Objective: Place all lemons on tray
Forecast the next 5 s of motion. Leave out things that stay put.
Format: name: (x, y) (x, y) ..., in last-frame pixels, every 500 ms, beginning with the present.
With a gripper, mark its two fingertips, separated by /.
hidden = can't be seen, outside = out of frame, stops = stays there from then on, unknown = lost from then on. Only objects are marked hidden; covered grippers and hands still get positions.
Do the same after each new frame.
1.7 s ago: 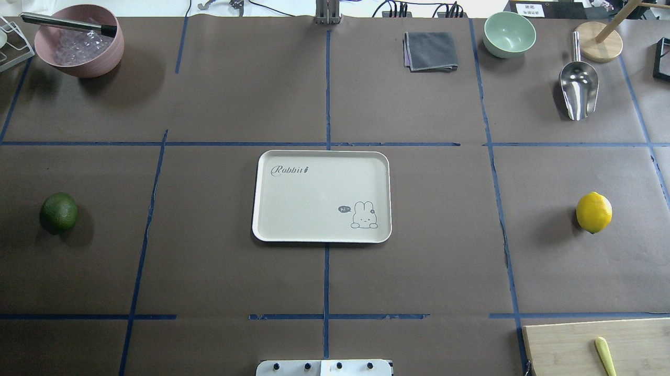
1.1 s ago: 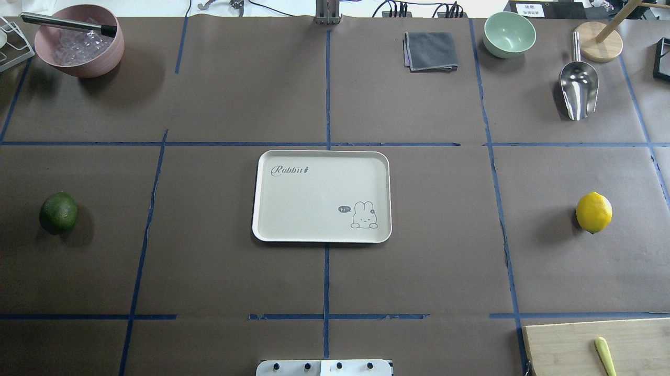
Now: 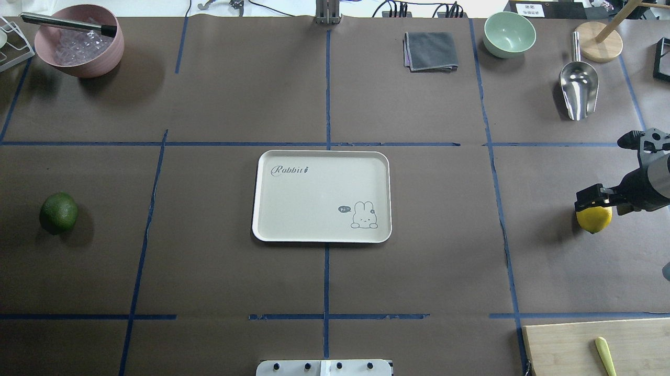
yellow lemon: (594, 212) (593, 212) (597, 213) (566, 199) (502, 196) (434, 195) (367, 193) (353, 193) stops
robot's left gripper: outside outside outside outside outside outside outside outside outside outside/(33, 200) (18, 213)/(59, 216)
robot's right gripper: (578, 207)/(618, 211) (574, 214)/(614, 216) (578, 215)/(614, 217) (550, 199)/(578, 202) (434, 178)/(461, 187) (354, 181)/(380, 193) (343, 188)/(368, 199) (340, 190)/(371, 203) (376, 161)/(414, 181) (487, 130)/(524, 150) (511, 133)/(549, 150)

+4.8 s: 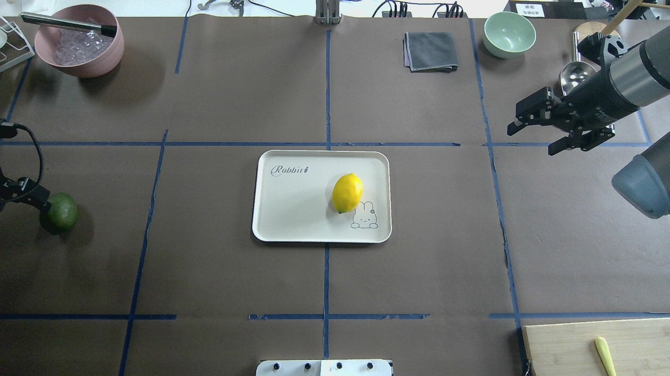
dark green lemon: (59, 213) (59, 213) (59, 213) (74, 207) (141, 176) (247, 181) (280, 193) (292, 200) (295, 202) stops
robot's left gripper: (5, 208)/(48, 209) (27, 214)/(67, 217) (39, 217)/(77, 221) (57, 213)/(84, 216) (141, 178)/(169, 174) (250, 186)/(277, 182) (275, 204)/(302, 201) (282, 206)/(309, 202) (274, 200)/(312, 195) (205, 169)/(244, 159) (56, 159)/(92, 159)
robot's right gripper: (508, 132)/(546, 150) (512, 133)/(550, 151) (513, 134)/(551, 151) (514, 134)/(551, 151) (513, 134)/(551, 151) (514, 135)/(552, 152) (513, 134)/(551, 152) (513, 134)/(551, 152) (513, 134)/(551, 151) (550, 117)/(587, 136) (626, 116)/(664, 127)

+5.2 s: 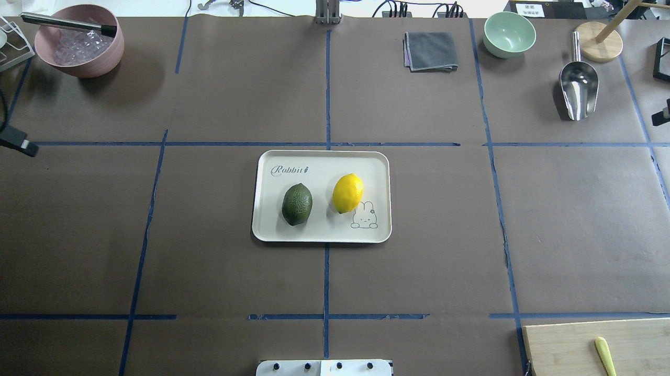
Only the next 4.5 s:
robot's left gripper: outside/(32, 152) outside outside outside outside outside outside outside outside outside
robot's right gripper: (656, 122)/outside outside outside outside stops

